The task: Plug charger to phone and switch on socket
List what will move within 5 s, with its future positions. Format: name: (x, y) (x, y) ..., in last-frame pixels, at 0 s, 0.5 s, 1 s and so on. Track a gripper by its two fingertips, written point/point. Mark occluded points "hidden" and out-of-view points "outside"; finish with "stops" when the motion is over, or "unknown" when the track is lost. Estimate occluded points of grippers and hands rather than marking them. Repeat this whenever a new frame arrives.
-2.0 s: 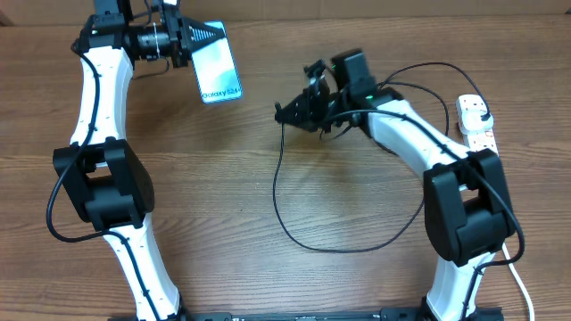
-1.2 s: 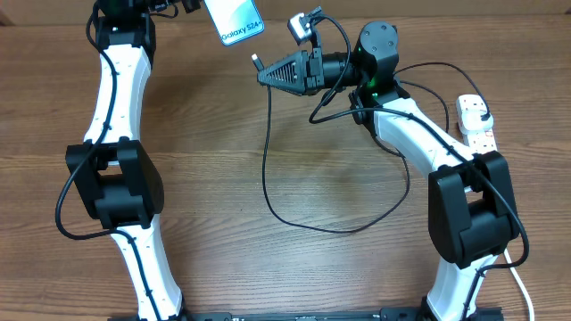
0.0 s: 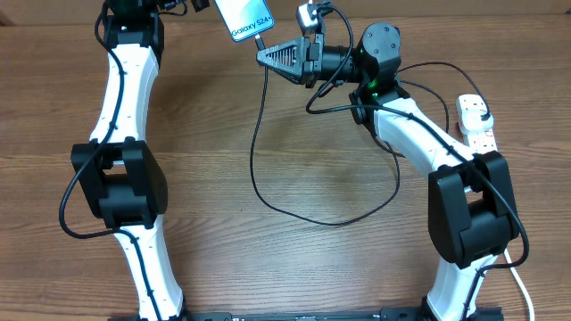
Galaxy smartphone: (238, 0) (239, 0) (239, 0) (239, 0) (239, 0) (243, 7) (248, 15) (247, 19) (224, 1) (235, 2) (242, 5)
robot's right gripper: (261, 58)/(261, 58) (261, 56)/(261, 56) (261, 57)/(261, 57) (261, 57)/(261, 57) (261, 56)/(261, 56) (260, 57)/(260, 57) (258, 65)/(258, 65) (261, 57)/(261, 57) (260, 70)/(260, 70) (260, 67)/(260, 67) (260, 64)/(260, 64)

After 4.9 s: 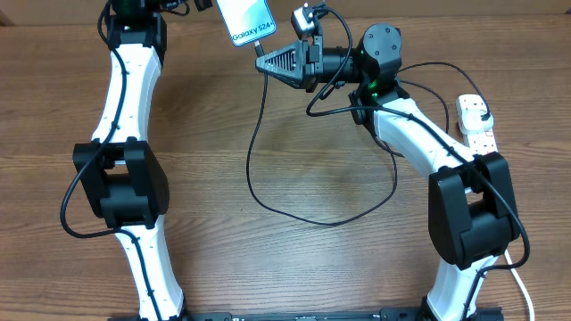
Galaxy smartphone: (242, 4) (241, 5) (245, 7) (244, 3) (242, 1) (240, 1) (242, 1) (242, 1) (244, 5) (239, 26) (236, 56)
black charger cable: (352, 143) (352, 143) (352, 142) (350, 139) (349, 137) (349, 137) (349, 138) (348, 139) (347, 141) (343, 144) (341, 151)
robot's left gripper: outside outside outside outside outside outside outside outside outside outside (244, 32)/(244, 31)
robot's right gripper: (260, 64)/(260, 64) (260, 64)/(260, 64) (260, 61)/(260, 61) (261, 54)/(261, 54) (262, 49)/(262, 49) (262, 50)/(262, 50) (261, 52)/(261, 52) (259, 54)/(259, 54) (257, 62)/(257, 62) (274, 54)/(282, 84) (337, 108)/(365, 132)

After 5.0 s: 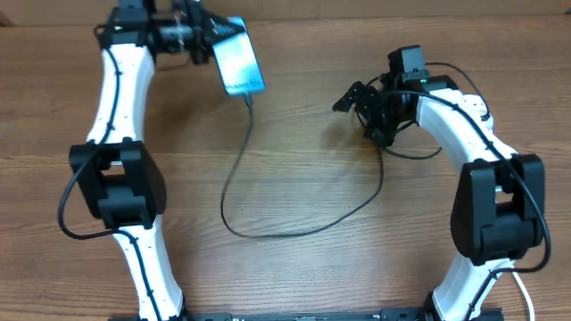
Galaxy smartphone: (236, 56) (282, 109) (299, 127) (300, 128) (303, 129) (307, 130) stops
black charger cable: (341, 151) (358, 161) (363, 164) stops
robot's left gripper: (244, 32)/(244, 31) (298, 91)/(298, 91) (303, 106)/(303, 106) (299, 108)/(301, 107) (295, 111)/(306, 106) (292, 112)/(312, 102) (267, 113)/(302, 104) (220, 75)/(267, 76) stops
robot's right gripper: (337, 108)/(365, 132) (345, 99)/(375, 122) (345, 102)/(375, 125) (345, 102)/(375, 125) (345, 102)/(375, 125) (346, 102)/(376, 125) (346, 103)/(376, 126) (345, 105)/(375, 128) (503, 60)/(526, 98) (502, 95)/(530, 125) (474, 99)/(502, 123)

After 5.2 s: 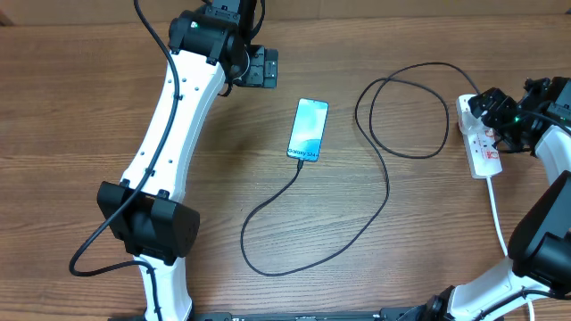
robot's left gripper: (219, 75)/(266, 76) (219, 75)/(266, 76) (219, 75)/(266, 77) (219, 75)/(266, 76) (219, 75)/(266, 77) (219, 75)/(266, 76) (219, 75)/(266, 76) (219, 75)/(266, 76) (219, 75)/(266, 77) (213, 75)/(261, 80) (195, 104)/(244, 106)
robot's right gripper: (473, 102)/(501, 125) (467, 106)/(494, 130) (465, 108)/(492, 131) (463, 108)/(489, 130) (461, 108)/(486, 131) (482, 102)/(508, 127) (510, 92)/(544, 120) (518, 121)/(565, 152) (516, 120)/(560, 150) (501, 119)/(536, 151) (492, 125)/(524, 157)

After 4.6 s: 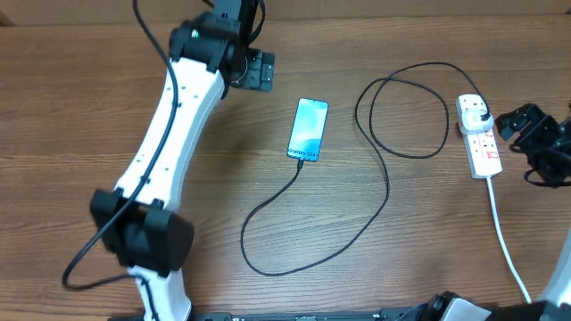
robot's left gripper: (213, 72)/(260, 77) (192, 106)/(242, 108) (130, 135)/(184, 135) (133, 171)/(183, 168) (140, 192)/(187, 186) stops
robot's right gripper: (498, 121)/(532, 153) (492, 125)/(524, 157) (492, 125)/(524, 157) (492, 125)/(524, 157) (492, 125)/(524, 157) (492, 125)/(524, 157) (492, 125)/(524, 157) (489, 81)/(529, 104) (403, 130)/(449, 121) (396, 184)/(440, 176) (397, 184)/(441, 176)

